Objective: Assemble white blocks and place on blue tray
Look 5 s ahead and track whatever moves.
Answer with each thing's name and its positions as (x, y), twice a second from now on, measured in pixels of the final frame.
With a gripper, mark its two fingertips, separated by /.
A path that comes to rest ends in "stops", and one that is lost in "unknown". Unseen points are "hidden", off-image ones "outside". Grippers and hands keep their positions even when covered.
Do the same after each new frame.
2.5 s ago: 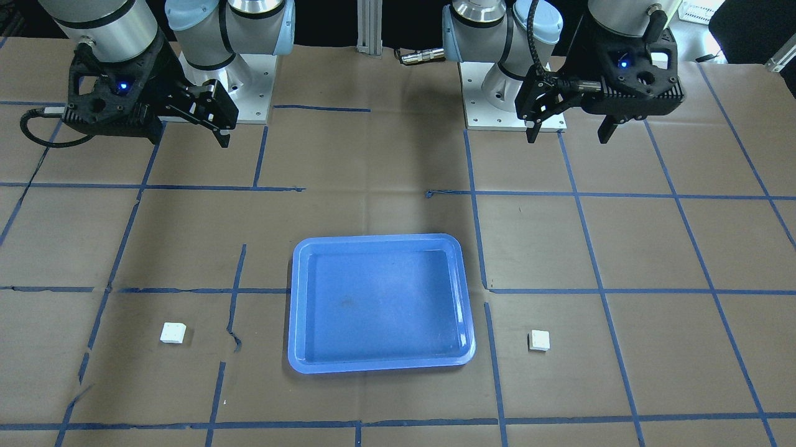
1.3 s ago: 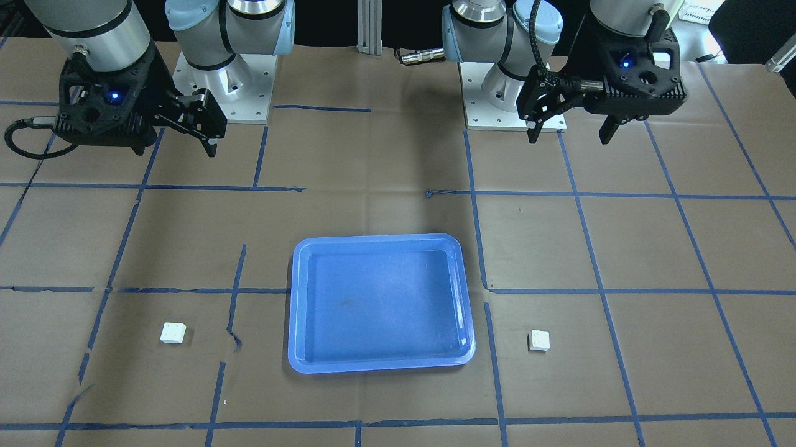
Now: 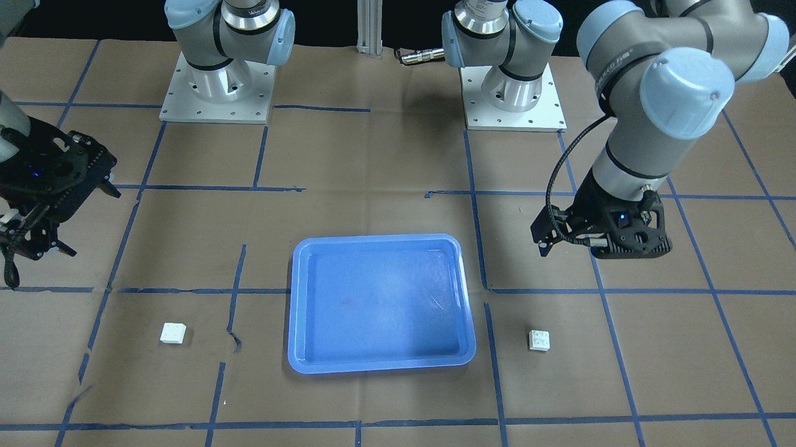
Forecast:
white block: (173, 333) (173, 333) (173, 333) (173, 333) (173, 333) (173, 333) (168, 332) (163, 332) (171, 316) (189, 289) (215, 271)
white block: (539, 340) (539, 340) (539, 340) (541, 339) (499, 327) (431, 308) (412, 302) (396, 296) (389, 294) stops
robot's left gripper: (592, 271)/(541, 272) (574, 327)/(527, 327) (565, 340)/(520, 336) (551, 341)/(529, 339) (535, 340)/(517, 336) (432, 311)/(419, 299) (401, 302)/(397, 286) (392, 303)/(391, 288) (391, 306)/(389, 287) (401, 295)/(395, 249) (457, 231)/(430, 184)
robot's right gripper: (108, 210)/(75, 266) (106, 257)/(88, 314) (125, 297)/(112, 350) (160, 305)/(150, 354) (171, 299)/(162, 346) (175, 299)/(167, 343) (174, 312)/(168, 343) (169, 322)/(166, 340) (150, 312)/(144, 331) (158, 277)/(153, 297) (224, 256)/(222, 275)

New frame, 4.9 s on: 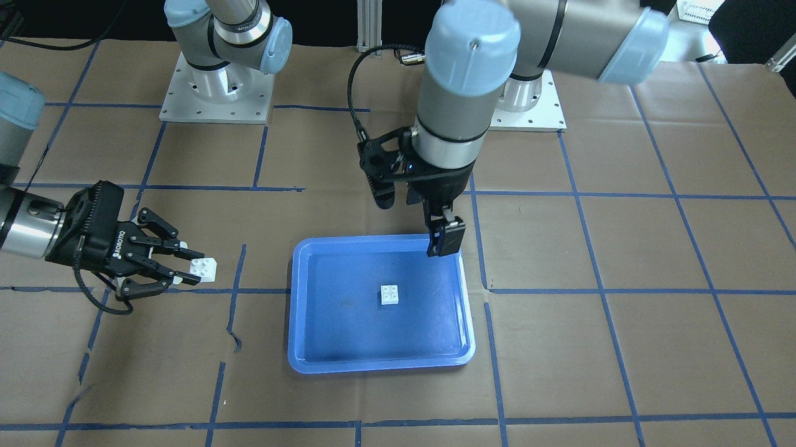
white block: (203, 269) (253, 275) (303, 280) (344, 286) (362, 294) (364, 294) (367, 295) stops
robot's left gripper: (436, 251)/(416, 203) (524, 189)/(471, 157) (564, 168)/(499, 165) (564, 165)/(500, 168) (570, 165)/(507, 168) (574, 164)/(510, 167) stops
robot's right gripper: (207, 259)/(204, 278) (273, 250)/(273, 269) (325, 265)/(325, 283) (350, 284)/(351, 301) (361, 287)/(361, 303) (363, 287)/(363, 303) (366, 287)/(367, 303) stops

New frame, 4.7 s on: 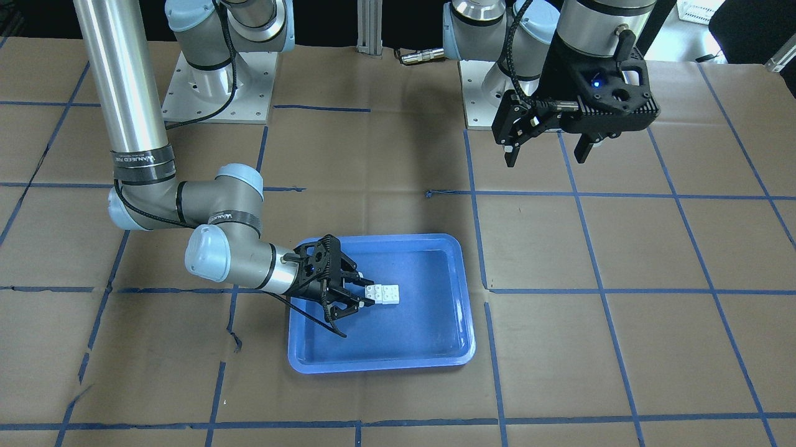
robot's right gripper: (371, 286)/(372, 302) (372, 285)/(373, 301) (373, 286)/(373, 302) (372, 286)/(373, 302) (372, 287)/(373, 303) (372, 286)/(373, 304) (371, 282)/(372, 308) (364, 279)/(360, 323) (339, 278)/(323, 324) (300, 251)/(269, 296) (259, 230)/(207, 261)

